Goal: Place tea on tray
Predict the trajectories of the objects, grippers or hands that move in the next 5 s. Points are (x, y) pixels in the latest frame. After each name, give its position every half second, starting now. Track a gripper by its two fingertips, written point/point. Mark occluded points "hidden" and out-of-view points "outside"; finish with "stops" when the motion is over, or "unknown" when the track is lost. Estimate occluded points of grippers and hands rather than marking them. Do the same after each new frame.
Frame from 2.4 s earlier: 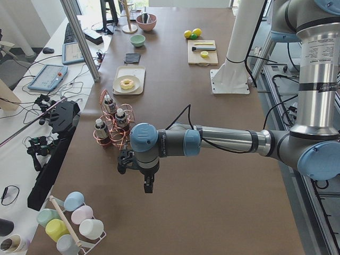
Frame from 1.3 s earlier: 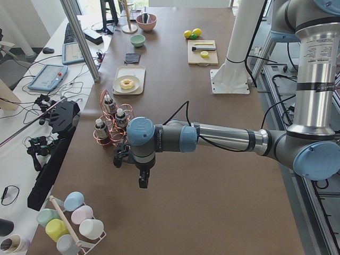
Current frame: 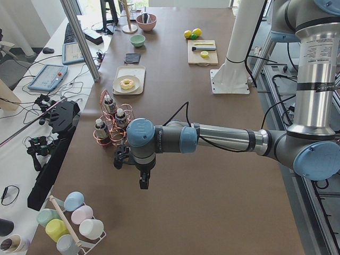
robot's left gripper: (146, 185)/(149, 165) (146, 185)/(149, 166) (146, 185)/(149, 165) (145, 183)/(148, 163) (141, 163)/(146, 145) (138, 125)/(146, 109) (138, 108)/(147, 94) (138, 99)/(146, 86) (133, 98)/(138, 87) (129, 106)/(135, 95) (123, 114)/(129, 103)

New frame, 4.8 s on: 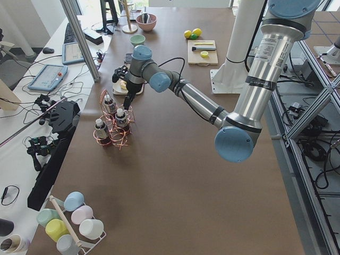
tea bottle with white cap: (123, 122) (123, 122) (123, 122) (123, 122) (123, 122) (123, 117) (123, 106) (125, 95) (144, 81) (164, 68) (170, 65)
robot's left gripper: (126, 110)/(132, 99) (120, 117)/(125, 106) (118, 118)/(123, 108) (117, 118)/(122, 108) (117, 116)/(119, 112) (114, 113)/(116, 108) (112, 100)/(114, 95) (120, 84)/(122, 80) (151, 70)/(152, 67) (167, 57)/(167, 54) (169, 51)/(169, 48)

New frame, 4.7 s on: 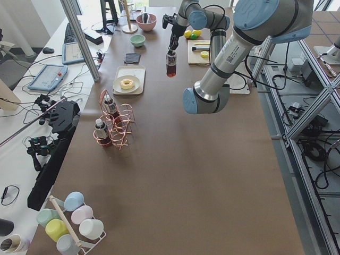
tea bottle with white cap: (171, 64) (170, 65) (169, 67) (170, 68) (171, 69) stops
robot's left gripper: (169, 54)/(169, 51) (168, 51)/(168, 48) (166, 57)/(166, 54) (167, 59)/(168, 56) (169, 60)/(169, 58) (169, 61)/(170, 58) (168, 59)/(169, 51) (154, 66)/(157, 58) (140, 83)/(143, 74) (131, 114)/(135, 104) (122, 146)/(128, 132)
robot's right gripper: (169, 1)/outside (169, 1)/outside (169, 2)/outside (170, 2)/outside (170, 2)/outside (170, 2)/outside (169, 2)/outside (166, 0)/outside (162, 1)/outside (156, 8)/(157, 3) (155, 19)/(156, 14)

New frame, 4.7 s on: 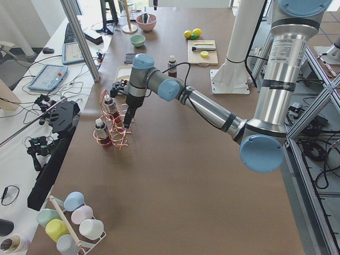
robot's left gripper: (127, 127)/(132, 115) (123, 153)/(130, 138) (125, 163)/(131, 147) (124, 166)/(131, 149) (124, 166)/(130, 149) (124, 167)/(130, 150) stops
robot's right gripper: (156, 11)/(157, 7) (155, 22)/(156, 18) (159, 31)/(160, 26) (167, 41)/(167, 34) (175, 50)/(174, 43) (174, 57)/(172, 50) (173, 59)/(172, 52) (172, 61)/(171, 55) (171, 62)/(170, 56) (172, 62)/(171, 57) (173, 63)/(172, 59)

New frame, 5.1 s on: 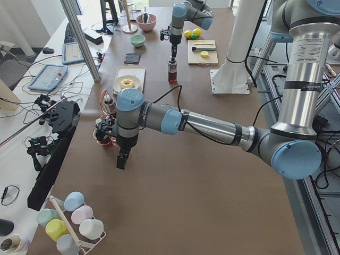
tea bottle with white cap: (173, 71) (166, 66) (157, 59) (144, 55) (136, 58) (130, 60) stops
robot's left gripper: (122, 168)/(128, 151) (122, 168)/(128, 151) (120, 166)/(126, 149) (114, 165)/(121, 148) (110, 164)/(118, 147) stops
robot's right gripper: (173, 62)/(172, 59) (169, 59)/(169, 57) (158, 49)/(158, 47) (140, 44)/(140, 41) (130, 48)/(131, 46) (129, 50)/(129, 48) (130, 51)/(130, 49) (130, 52)/(131, 48) (130, 52)/(131, 45) (133, 41)/(134, 36) (143, 28)/(143, 21)

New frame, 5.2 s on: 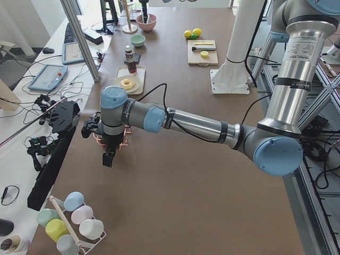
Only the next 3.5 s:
robot's left gripper: (109, 166)/(116, 149) (111, 169)/(118, 152) (118, 179)/(124, 161) (132, 186)/(135, 167) (135, 190)/(137, 171) stops
robot's right gripper: (146, 21)/(145, 14) (156, 8)/(154, 2) (162, 3)/outside stops

